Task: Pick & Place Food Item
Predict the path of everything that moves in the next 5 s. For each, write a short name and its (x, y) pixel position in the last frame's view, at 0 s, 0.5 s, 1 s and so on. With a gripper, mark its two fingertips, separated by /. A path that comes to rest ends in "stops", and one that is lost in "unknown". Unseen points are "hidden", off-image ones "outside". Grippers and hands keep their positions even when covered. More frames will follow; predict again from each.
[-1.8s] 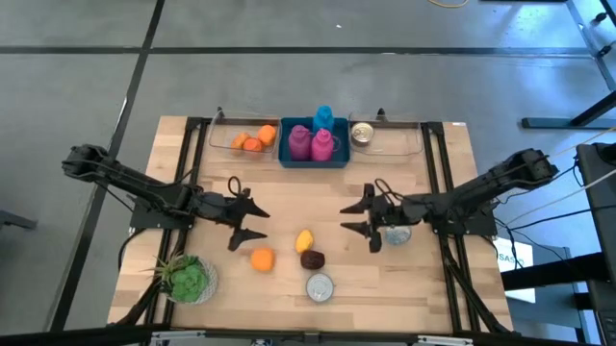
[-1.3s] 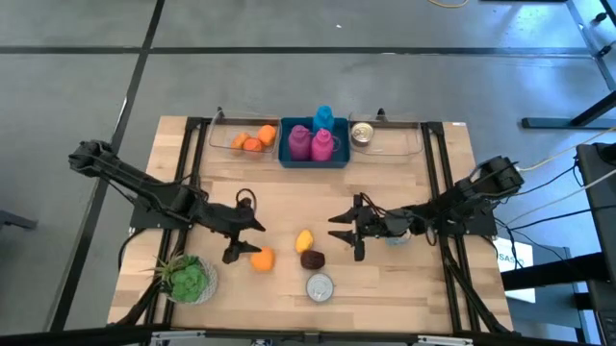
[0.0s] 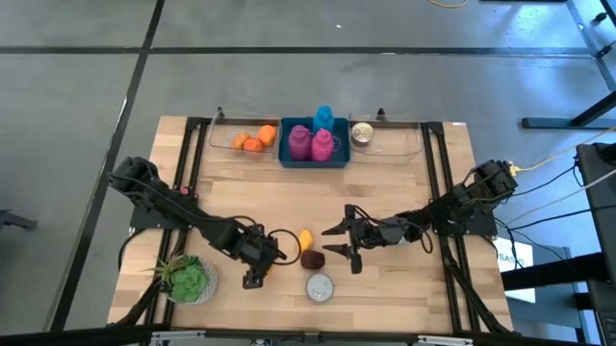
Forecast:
large orange: (262, 259) (256, 259) (250, 258) (252, 257) hidden hidden (260, 225) (263, 209) (255, 198) (244, 170) (238, 152)
robot's left gripper: (262, 255)/(261, 274) (250, 250)/(249, 268) (247, 251)/(247, 268) (247, 253)/(247, 265) (251, 248)/(251, 260) (254, 244)/(254, 256) (261, 217)/(262, 230) (261, 201)/(262, 214) (251, 190)/(252, 202) (240, 166)/(244, 177) (233, 144)/(239, 152)

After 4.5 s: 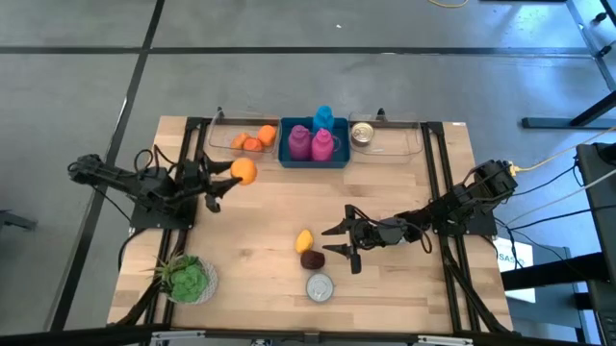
large orange: (244, 170) (238, 152) (235, 136) (237, 128) (237, 123) (233, 126) (230, 129) stops
robot's left gripper: (240, 166)/(244, 177) (233, 144)/(239, 152) (228, 133)/(236, 138) (233, 124)/(242, 128) (228, 113)/(238, 117) (224, 115)/(234, 120) (223, 121)/(233, 125) (225, 122)/(235, 127) (227, 122)/(239, 127) (226, 118)/(240, 124) (242, 109)/(256, 116)

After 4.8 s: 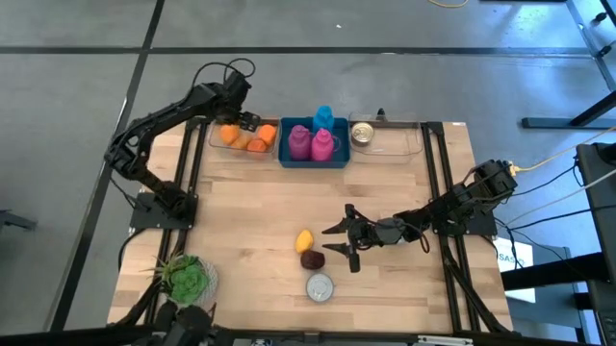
robot's left gripper: (230, 116)/(244, 122) (260, 108)/(270, 119) (276, 162)/(280, 176) (275, 203)/(274, 217) (285, 220)/(283, 234) (297, 229)/(294, 245) (299, 229)/(296, 245) (300, 221)/(299, 238) stops
robot's right gripper: (322, 245)/(322, 233) (321, 240)/(321, 228) (321, 240)/(321, 228) (321, 237)/(321, 225) (320, 232)/(321, 221) (320, 236)/(320, 224) (356, 239)/(357, 227) (390, 260)/(393, 248) (388, 258)/(392, 247) (391, 253)/(396, 242) (392, 249)/(397, 239)

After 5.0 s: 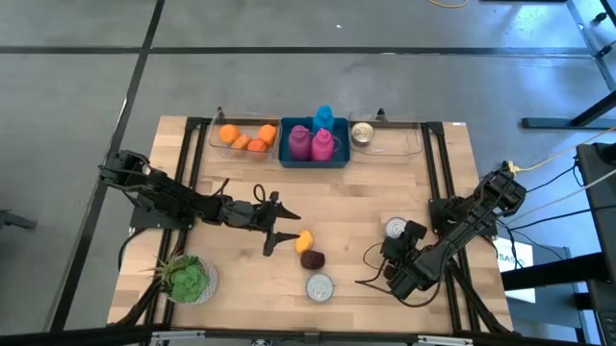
blue-grey tin can: (397, 230) (397, 231) (393, 236) (393, 230) (386, 203) (385, 171) hidden hidden hidden hidden hidden
robot's right gripper: (392, 249)/(397, 239) (394, 242)/(395, 242) (390, 246)/(390, 246) (390, 240)/(390, 240) (383, 216)/(383, 216) (383, 184)/(383, 184) (378, 158)/(378, 158) (379, 140)/(379, 140) (383, 136)/(383, 136) stops

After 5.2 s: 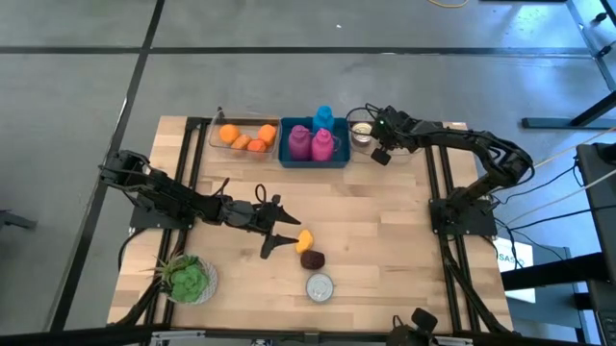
robot's left gripper: (300, 226)/(297, 242) (300, 226)/(297, 242) (300, 226)/(297, 242) (300, 225)/(298, 241) (300, 225)/(297, 242) (291, 224)/(288, 241) (292, 225)/(289, 241) (291, 225)/(288, 241) (288, 233)/(285, 248) (285, 242)/(281, 257) (283, 245)/(279, 261)
robot's right gripper: (384, 138)/(384, 138) (382, 141)/(382, 140) (380, 142)/(384, 136) (369, 121)/(375, 115) (362, 144)/(366, 137) (361, 191)/(362, 183) (344, 223)/(344, 213) (323, 254)/(322, 243) (319, 260)/(319, 250) (318, 267)/(318, 253) (317, 268)/(318, 250)

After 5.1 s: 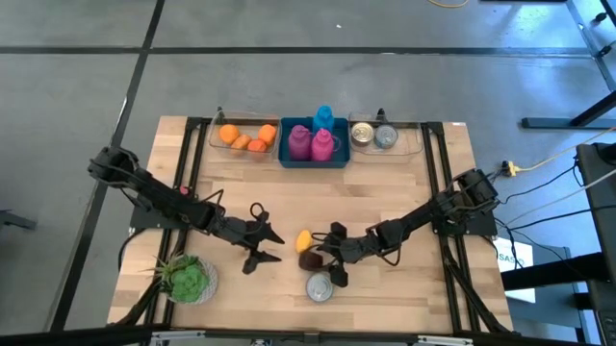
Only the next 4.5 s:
dark red fruit: (311, 260) (305, 262) (295, 267) (302, 255) (309, 243) (315, 212) (317, 194) (317, 191) (315, 192) (311, 194)
robot's left gripper: (283, 246)/(280, 261) (286, 253)/(282, 268) (283, 255)/(280, 270) (283, 256)/(280, 270) (286, 249)/(281, 264) (291, 196)/(291, 208) (301, 192)/(300, 201) (306, 184)/(308, 195) (303, 179)/(308, 190) (307, 183)/(309, 193)
robot's right gripper: (316, 268)/(317, 250) (311, 272)/(312, 255) (300, 275)/(300, 259) (300, 273)/(300, 261) (311, 255)/(312, 241) (321, 214)/(325, 201) (318, 201)/(321, 188) (319, 198)/(323, 185) (317, 199)/(321, 186) (314, 203)/(317, 190)

